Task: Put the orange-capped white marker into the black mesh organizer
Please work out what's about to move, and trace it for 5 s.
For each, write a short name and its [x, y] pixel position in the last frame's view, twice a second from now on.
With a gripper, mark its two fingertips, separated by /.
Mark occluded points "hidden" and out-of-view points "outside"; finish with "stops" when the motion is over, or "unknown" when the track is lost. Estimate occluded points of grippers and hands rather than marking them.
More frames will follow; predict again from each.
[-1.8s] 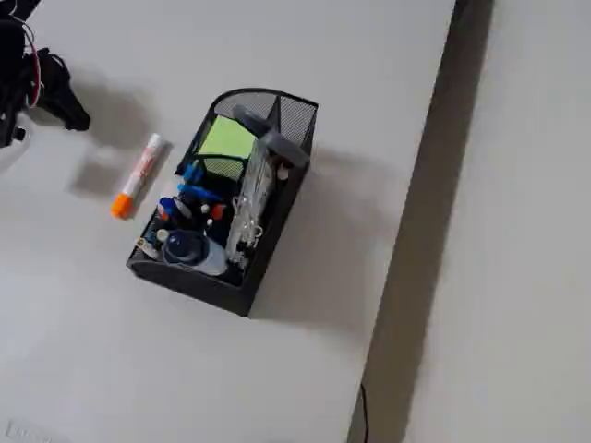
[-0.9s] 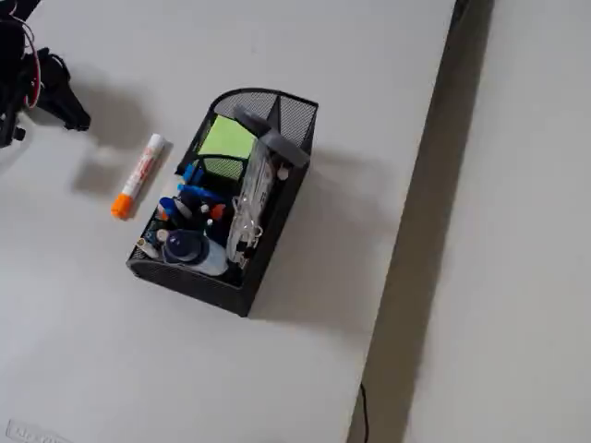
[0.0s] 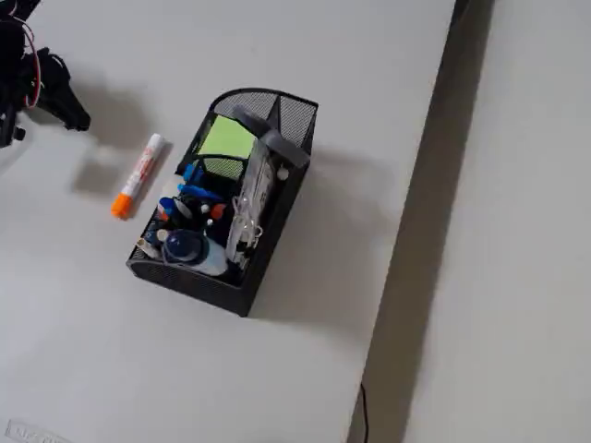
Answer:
orange-capped white marker: [139, 176] [139, 176] [139, 176] [135, 175] [129, 164] [121, 136] [122, 117] [156, 132] [189, 147] [208, 160] [205, 165]
black robot gripper: [88, 125]/[81, 128] [106, 131]/[89, 132] [125, 138]/[96, 137] [136, 165]/[113, 156] [141, 170]/[123, 162] [137, 134]/[121, 143] [140, 109]/[125, 132] [170, 122]/[152, 150] [201, 134]/[180, 169] [205, 128]/[181, 170] [157, 114]/[137, 150]

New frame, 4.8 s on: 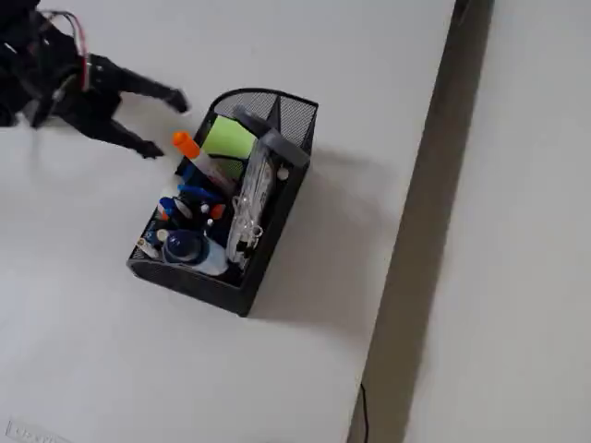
black robot gripper: [185, 108]/[160, 154] [116, 124]/[103, 144] [75, 133]/[68, 138] stops

